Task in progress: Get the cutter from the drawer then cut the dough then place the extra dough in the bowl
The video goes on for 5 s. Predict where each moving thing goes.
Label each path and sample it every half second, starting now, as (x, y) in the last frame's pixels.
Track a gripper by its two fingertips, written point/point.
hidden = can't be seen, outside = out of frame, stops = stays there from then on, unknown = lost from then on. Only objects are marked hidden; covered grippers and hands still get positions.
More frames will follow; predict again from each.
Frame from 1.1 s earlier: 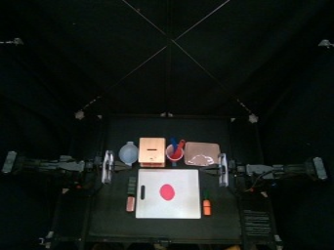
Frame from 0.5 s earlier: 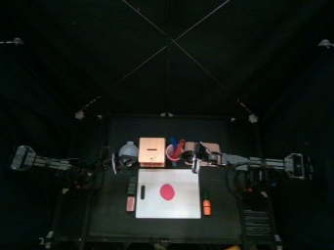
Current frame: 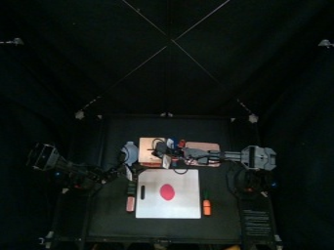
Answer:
left gripper: (146, 168)/(146, 169) (148, 168)/(149, 169) (150, 168)/(150, 169) (148, 167)/(151, 169) (148, 166)/(152, 168) (149, 165)/(154, 167) (149, 165)/(155, 166) (150, 166)/(154, 166) (151, 166)/(153, 166) (151, 169)/(154, 170) (151, 173)/(154, 173)
right gripper: (159, 158)/(159, 160) (156, 158)/(156, 160) (158, 150)/(157, 161) (159, 148)/(157, 161) stops

